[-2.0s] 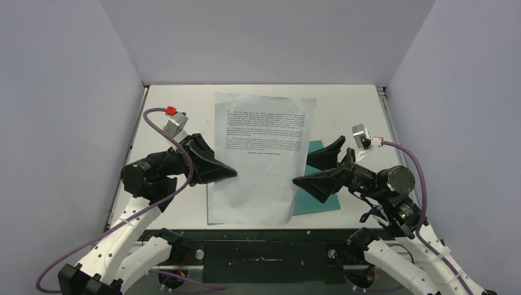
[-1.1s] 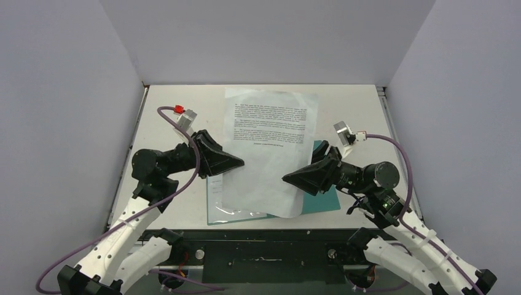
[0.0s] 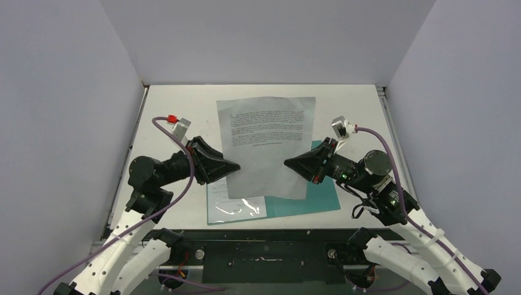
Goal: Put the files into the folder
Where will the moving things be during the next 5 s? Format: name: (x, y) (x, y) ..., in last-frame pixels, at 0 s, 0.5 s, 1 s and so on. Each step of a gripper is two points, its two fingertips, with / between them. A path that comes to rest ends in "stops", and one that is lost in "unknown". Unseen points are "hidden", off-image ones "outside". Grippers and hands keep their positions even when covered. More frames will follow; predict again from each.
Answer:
printed paper sheet: (266, 147) (280, 147) (299, 157) (305, 162) (303, 162) (304, 163) (304, 168) (303, 172) (302, 171) stops
robot's left gripper: (240, 161)/(239, 164) (230, 157)/(238, 161) (234, 176)/(251, 174) (234, 192)/(253, 188) (236, 194)/(254, 190) stops
robot's right gripper: (285, 160)/(285, 159) (297, 156)/(298, 155) (307, 167)/(309, 166) (309, 166)/(310, 166) (304, 167)/(305, 167) (306, 167)/(307, 167) (307, 172)/(308, 172) (306, 173)/(308, 174) (304, 170)/(305, 170) stops

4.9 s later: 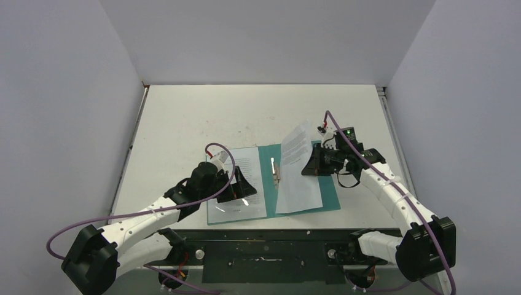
robot's left gripper: (239, 194)/(256, 190) (239, 194)/(256, 190) (239, 194)/(256, 192) (238, 195)/(255, 192) (238, 195)/(255, 193) (238, 196)/(255, 194) (237, 197)/(255, 194) (231, 197)/(250, 194) (228, 199)/(247, 196) (230, 202)/(248, 200) (231, 203)/(249, 201)
robot's right gripper: (302, 173)/(304, 173) (300, 177)/(301, 176) (299, 173)/(301, 173) (298, 174)/(304, 173) (298, 173)/(315, 171) (304, 175)/(325, 173) (310, 171)/(333, 170) (296, 165)/(313, 164) (278, 168)/(284, 167) (275, 168)/(280, 168) (275, 168)/(279, 168)

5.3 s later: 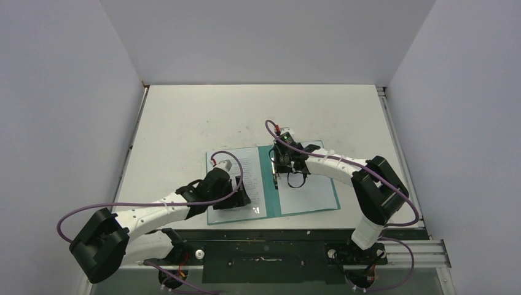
robot's right gripper: (276, 169)/(280, 169) (276, 170)/(279, 169) (275, 170)/(278, 170) (275, 176)/(278, 176) (277, 176)/(280, 175) (272, 168)/(276, 167) (267, 170)/(270, 169) (269, 174)/(272, 173) (270, 176)/(272, 175) (271, 177)/(273, 176) (272, 181)/(274, 181)

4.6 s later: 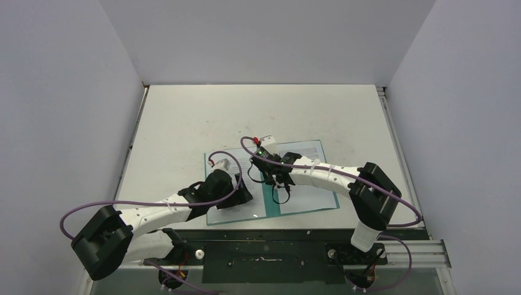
printed paper sheet: (304, 177) (306, 181) (308, 185) (309, 187) (309, 187) (309, 187) (309, 187) (309, 187) (309, 186) (308, 185) (310, 182)
robot's left gripper: (234, 201)/(251, 197) (234, 201)/(251, 196) (234, 201)/(251, 196) (234, 200)/(251, 195) (234, 200)/(251, 195) (233, 201)/(250, 195) (231, 202)/(249, 197) (226, 190)/(247, 187) (219, 190)/(240, 187) (217, 189)/(238, 185) (215, 188)/(236, 184)
robot's right gripper: (271, 177)/(273, 177) (273, 183)/(275, 182) (277, 190)/(279, 190) (278, 192)/(280, 191) (277, 192)/(279, 192) (274, 190)/(276, 190) (271, 177)/(279, 176) (273, 179)/(282, 178) (274, 183)/(282, 182) (276, 182)/(280, 181) (278, 179)/(280, 179)

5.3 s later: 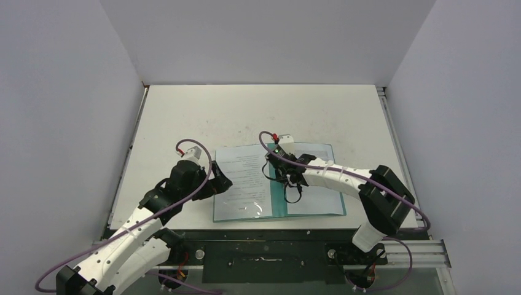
printed paper sheet: (313, 179) (319, 171) (324, 168) (321, 170) (316, 174) (296, 186) (278, 189) (270, 189) (264, 189) (257, 189) hidden
teal folder: (278, 182) (284, 174) (287, 171) (285, 173) (280, 175) (268, 185) (253, 187) (251, 187) (253, 185) stops
robot's left gripper: (211, 188)/(231, 182) (211, 192)/(229, 183) (223, 193)/(236, 182) (236, 187)/(237, 185) (233, 186)/(233, 185) (222, 190)/(223, 190) (206, 192)/(208, 192) (207, 185)/(217, 182) (224, 167)/(234, 164) (255, 173)/(266, 172) (252, 168)/(270, 167)
robot's right gripper: (281, 175)/(284, 174) (290, 165)/(292, 165) (298, 161)/(301, 161) (296, 162)/(299, 162) (291, 167)/(297, 167) (292, 166)/(314, 164) (292, 182)/(315, 183) (278, 182)/(298, 183) (268, 187)/(288, 188) (289, 182)/(313, 185) (295, 174)/(319, 176)

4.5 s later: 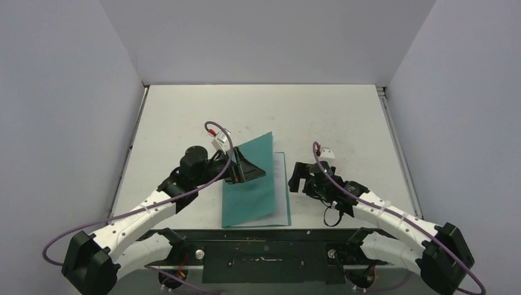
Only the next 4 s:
robot's left gripper: (254, 173)/(265, 172) (253, 168)/(271, 168) (210, 182)/(230, 173) (215, 192)/(233, 184) (228, 184)/(244, 176) (234, 177)/(249, 169) (224, 169)/(244, 161) (209, 157)/(231, 155) (202, 162)/(223, 167)
robot's right gripper: (289, 183)/(312, 185) (295, 174)/(320, 176) (282, 180)/(305, 180) (277, 184)/(297, 184) (271, 181)/(290, 182) (276, 173)/(294, 175) (288, 159)/(311, 161) (311, 147)/(335, 149) (325, 150)/(349, 154)

